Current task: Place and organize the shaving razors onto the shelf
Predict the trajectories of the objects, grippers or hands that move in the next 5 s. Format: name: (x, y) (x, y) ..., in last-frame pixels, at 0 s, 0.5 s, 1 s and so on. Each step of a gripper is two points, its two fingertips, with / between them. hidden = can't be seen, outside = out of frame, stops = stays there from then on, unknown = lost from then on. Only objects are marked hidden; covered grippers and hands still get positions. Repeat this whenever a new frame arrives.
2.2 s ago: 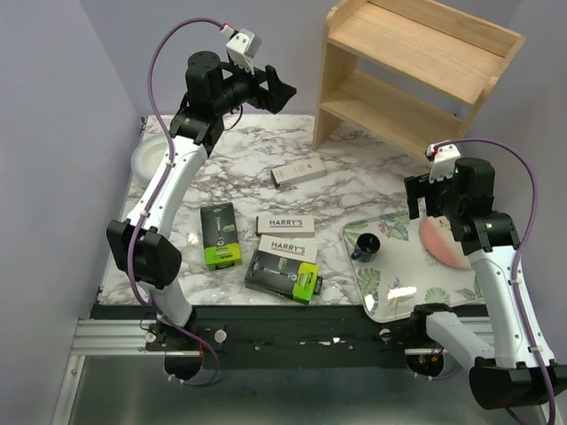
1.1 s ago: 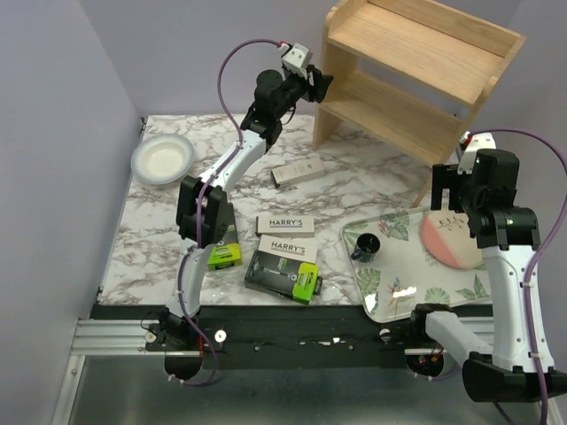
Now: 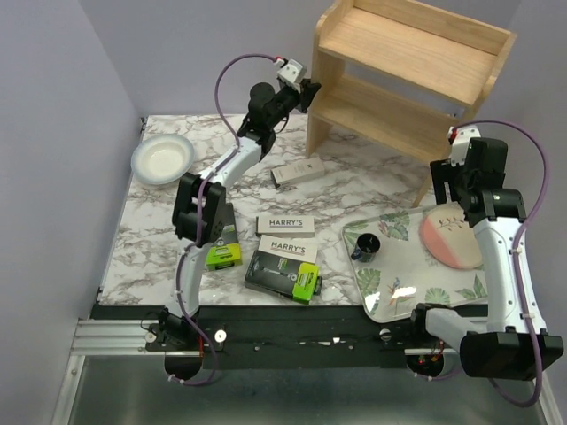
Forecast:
wooden shelf: (404, 90) (373, 97) (361, 98) (361, 98) (356, 94) (346, 87) (335, 82) stops
robot's left gripper: (313, 81)/(316, 84) (278, 103)/(281, 104) (274, 106)/(278, 108) (274, 106)/(278, 108) (270, 109)/(274, 111) (263, 110)/(267, 111) (250, 103)/(254, 104) (245, 105)/(257, 108) (226, 125)/(253, 130) (230, 207)/(253, 209) (239, 247)/(256, 245)
robot's right gripper: (446, 190)/(483, 183) (456, 169)/(490, 157) (439, 168)/(470, 160) (425, 189)/(429, 187) (421, 145)/(421, 144) (389, 135)/(389, 134) (386, 133)/(387, 132) (385, 130)/(386, 130) (375, 141)/(393, 124) (325, 230)/(331, 210) (314, 274)/(322, 261)

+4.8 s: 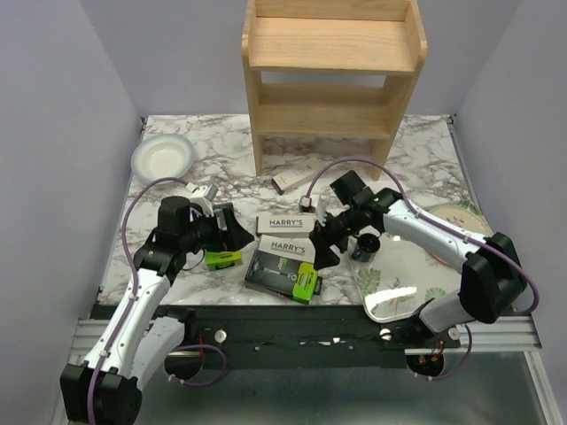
black and green razor box: (283, 277) (283, 277) (283, 277) (280, 273) (272, 253) (269, 230) (274, 223) (271, 220) (269, 216) (273, 214) (276, 215)
white Harry's box: (285, 226) (285, 226) (285, 226) (285, 225) (285, 221) (290, 211) (293, 207) (293, 207) (298, 206) (303, 205) (303, 205)
white Harry's box: (288, 250) (288, 250) (288, 250) (288, 250) hidden (294, 241) stops
slim white razor box: (298, 175) (298, 175) (298, 175) (298, 175) (298, 175) (299, 174) (299, 174) (299, 174) (303, 171) (309, 168) (309, 167)
robot's left gripper: (233, 237)/(254, 237) (250, 254)/(263, 252) (252, 253)/(265, 251) (252, 250)/(266, 248) (249, 238)/(265, 233) (260, 265)/(266, 250) (268, 244)/(273, 222) (270, 244)/(277, 222) (269, 236)/(277, 213) (265, 228)/(272, 209) (261, 225)/(267, 215)
robot's right gripper: (315, 267)/(319, 250) (315, 279)/(323, 270) (320, 280)/(328, 276) (315, 283)/(319, 282) (304, 259)/(304, 259) (293, 219)/(293, 219) (298, 232)/(298, 232) (288, 224)/(288, 224) (286, 229)/(286, 229) (288, 236)/(288, 236) (290, 242)/(292, 242)

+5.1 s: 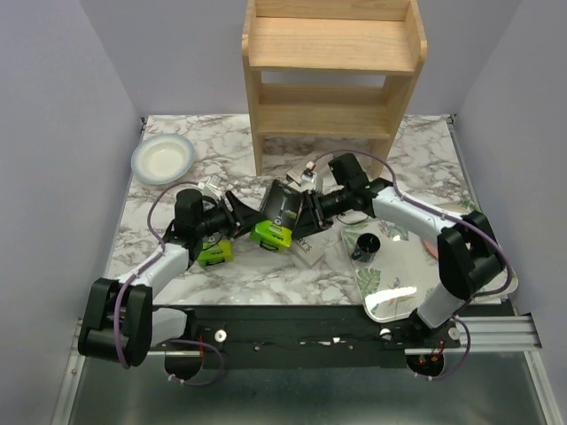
black and green razor box: (277, 215) (280, 178) (281, 136) (277, 132) (274, 127) (275, 115) (277, 105) stops
robot's left gripper: (261, 223)/(267, 216) (259, 191)/(263, 188) (263, 147)/(265, 139) (261, 143)/(262, 132) (259, 147)/(260, 131) (258, 150)/(259, 131) (232, 169)/(233, 145) (210, 188)/(213, 163) (188, 240)/(197, 216) (214, 248)/(217, 241) (211, 249)/(213, 245)
robot's right gripper: (292, 237)/(295, 237) (309, 221)/(313, 214) (314, 214)/(318, 205) (292, 182)/(296, 175) (278, 163)/(281, 160) (278, 148)/(281, 145) (281, 136)/(284, 134) (283, 134)/(287, 130) (262, 190)/(273, 181) (246, 230)/(256, 230) (239, 239)/(251, 241)

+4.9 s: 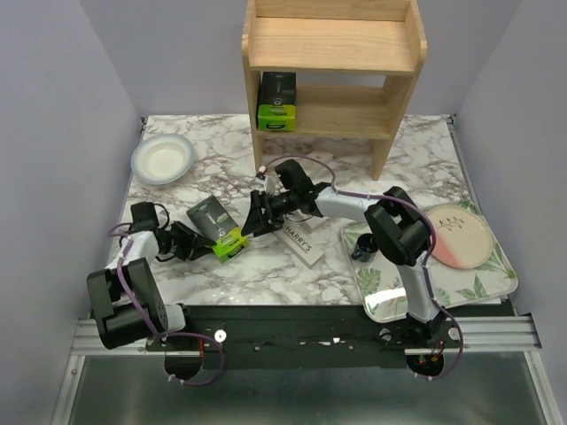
black and green razor box: (218, 228) (214, 229) (210, 229) (206, 225) (217, 219) (223, 216) (224, 215) (228, 211) (230, 205) (237, 199) (242, 194)
robot's left gripper: (213, 249)/(215, 244) (210, 250)/(211, 246) (210, 250)/(211, 246) (205, 262)/(214, 241) (213, 244)/(218, 223) (221, 238)/(227, 218) (223, 235)/(227, 213) (222, 224)/(225, 211) (223, 216)/(224, 206) (229, 212)/(230, 202) (233, 204)/(234, 193)
robot's right gripper: (242, 235)/(253, 236) (231, 247)/(245, 248) (236, 249)/(241, 249) (237, 239)/(237, 239) (242, 234)/(242, 234) (244, 234)/(244, 234) (244, 234)/(244, 234) (244, 229)/(252, 233) (261, 214)/(270, 220) (256, 217)/(264, 226) (253, 219)/(256, 223)

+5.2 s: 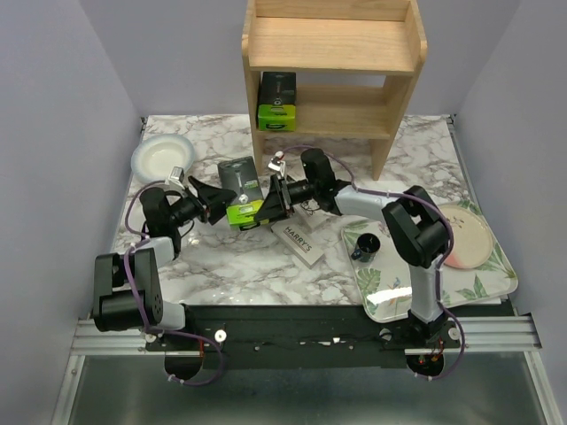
black and green razor box: (243, 193) (306, 175) (353, 146) (368, 124) (372, 121) (374, 120) (376, 120) (376, 120) (376, 120) (373, 116) (371, 111)
robot's left gripper: (233, 203)/(234, 190) (213, 181)/(217, 170) (283, 187)/(283, 187) (302, 185)/(302, 185) (308, 185)/(308, 185) (345, 133)/(345, 133) (343, 126)/(343, 126) (353, 123)/(353, 123) (349, 117)/(349, 117) (306, 162)/(306, 162) (265, 188)/(265, 188)
robot's right gripper: (256, 219)/(259, 223) (313, 207)/(316, 210) (356, 178)/(360, 181) (368, 151)/(370, 158) (390, 135)/(393, 147) (391, 137)/(394, 150) (391, 138)/(394, 151) (391, 140)/(394, 153) (391, 145)/(394, 156) (381, 159)/(381, 159) (374, 146)/(374, 146)

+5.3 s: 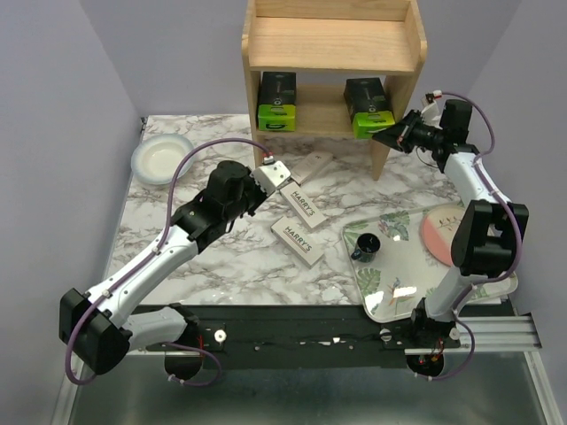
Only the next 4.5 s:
robot's left gripper: (264, 188)/(264, 188) (267, 182)/(267, 183) (316, 141)/(316, 141) (339, 114)/(339, 114) (352, 99)/(354, 100) (340, 111)/(348, 114) (303, 147)/(320, 159) (239, 178)/(263, 192) (182, 171)/(212, 176) (187, 172)/(215, 176)
robot's right gripper: (374, 137)/(374, 137) (372, 145)/(372, 145) (380, 179)/(381, 180) (383, 186)/(384, 186) (386, 193)/(387, 194) (391, 192)/(393, 193) (371, 199)/(380, 198) (305, 232)/(316, 220) (297, 251)/(310, 235) (302, 253)/(310, 241)

